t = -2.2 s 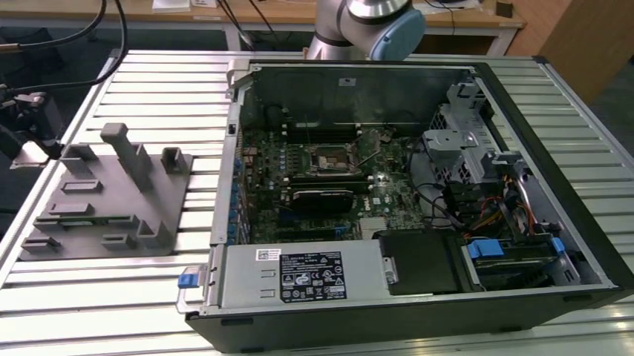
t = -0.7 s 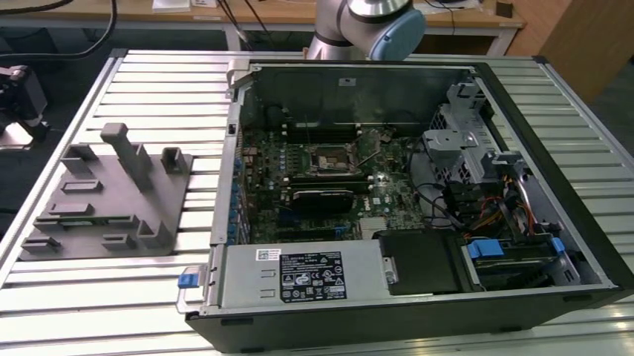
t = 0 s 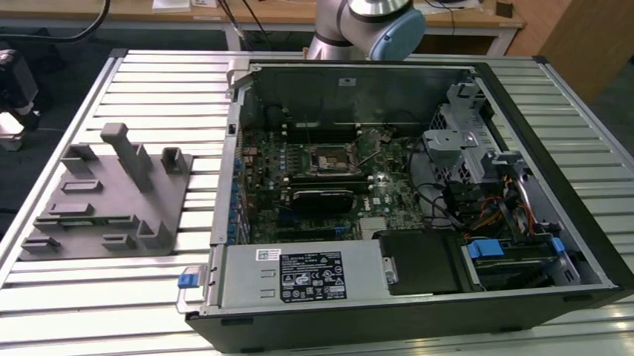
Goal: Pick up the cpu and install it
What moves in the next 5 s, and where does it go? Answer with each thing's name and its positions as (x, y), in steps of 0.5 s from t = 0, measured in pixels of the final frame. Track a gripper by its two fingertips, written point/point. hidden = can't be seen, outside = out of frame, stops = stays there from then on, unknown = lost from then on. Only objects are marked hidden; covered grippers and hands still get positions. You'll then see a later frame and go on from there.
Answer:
gripper: (47, 136)/(12, 137) (41, 129)/(6, 130) (36, 122)/outside (30, 115)/outside (24, 107)/outside (17, 98)/outside (11, 90)/outside (4, 81)/outside outside outside outside

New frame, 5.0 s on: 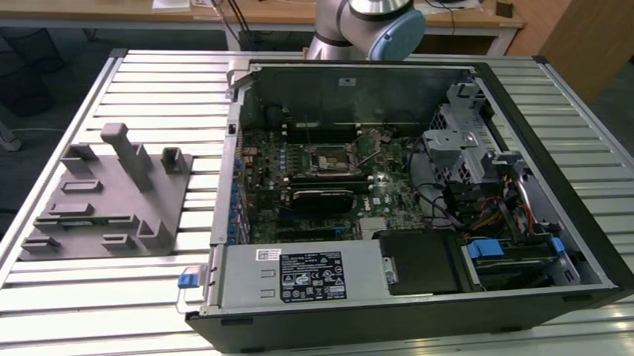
gripper: outside outside outside outside outside outside outside (20, 26)/outside (47, 31)/(2, 34) (73, 36)/(29, 38) (98, 40)/(55, 42)

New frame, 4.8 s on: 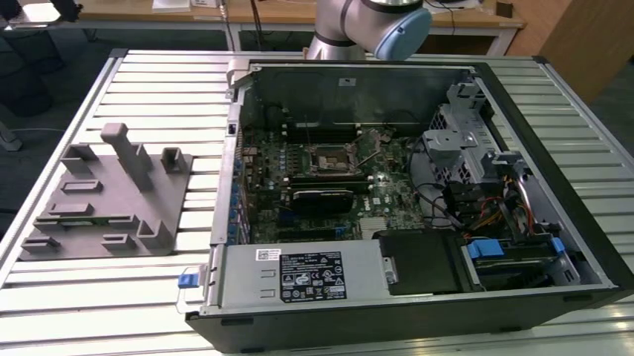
silver CPU chip: (35, 16) (62, 20) (90, 23) (116, 25) (142, 26) (168, 27) (192, 28) (211, 28) (236, 30) (260, 31) (281, 32)
gripper: (88, 39)/(45, 41) (112, 42)/(70, 44) (136, 44)/(94, 46) (158, 46)/(116, 47) (180, 46)/(139, 48) (201, 46)/(160, 48) (222, 47)/(182, 49) (243, 47)/(203, 49) (263, 48)/(224, 49) (283, 48)/(244, 50) (303, 50)/(264, 51)

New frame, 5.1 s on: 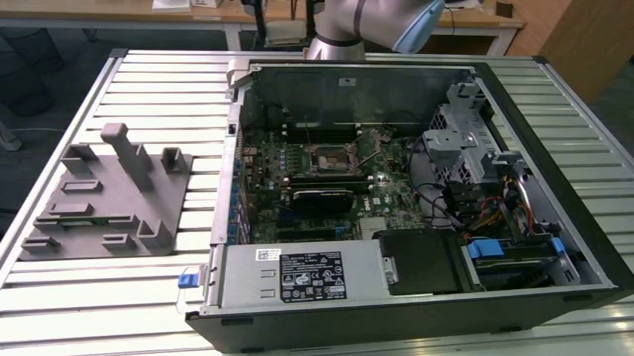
silver CPU chip: (285, 33) (297, 34) (308, 36) (320, 38) (325, 44) (332, 50) (337, 56) (340, 63) (339, 68) (339, 73) (339, 77)
gripper: (307, 50)/(268, 52) (326, 51)/(288, 53) (338, 52)/(300, 54) (338, 54)/(301, 56) (344, 61)/(308, 62) (351, 66)/(315, 68) (354, 72)/(319, 74) (356, 78)/(321, 79) (356, 84)/(322, 85) (355, 88)/(322, 89) (354, 90)/(321, 91)

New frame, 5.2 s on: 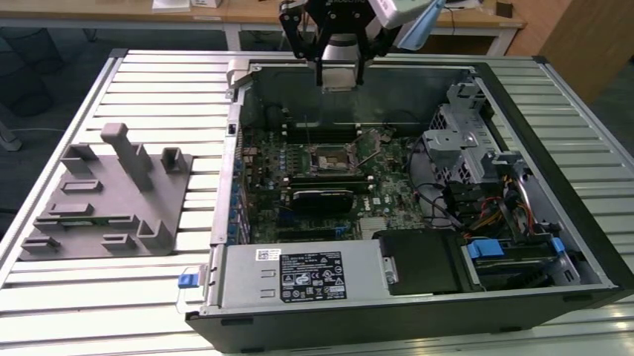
silver CPU chip: (339, 79) (338, 85) (337, 90) (336, 96) (335, 99) (335, 103) (334, 106) (336, 110) (337, 114) (337, 118) (336, 120)
gripper: (353, 91)/(321, 93) (352, 97)/(321, 98) (351, 102)/(320, 103) (350, 107)/(320, 107) (349, 111)/(319, 111) (348, 113)/(319, 113) (347, 116)/(319, 116) (348, 119)/(320, 119) (350, 123)/(322, 123) (349, 126)/(322, 126) (348, 128)/(321, 128)

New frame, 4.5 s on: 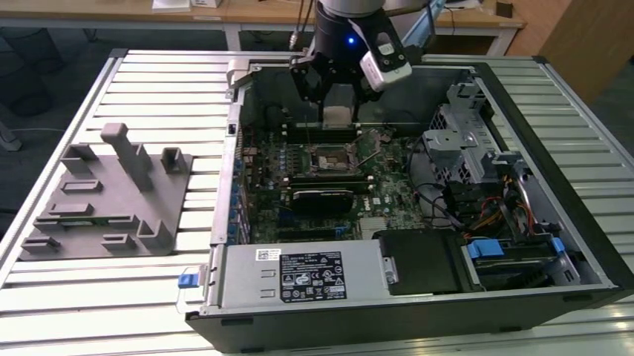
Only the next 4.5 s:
silver CPU chip: (337, 118) (336, 120) (336, 122) (335, 124) (334, 126) (334, 128) (334, 129) stops
gripper: (349, 126)/(322, 126) (348, 128)/(321, 128) (347, 130)/(321, 130) (346, 132)/(320, 133) (346, 134)/(320, 135) (345, 134)/(320, 135) (345, 134)/(320, 135) (345, 136)/(320, 137) (345, 139)/(320, 138) (346, 142)/(320, 139)

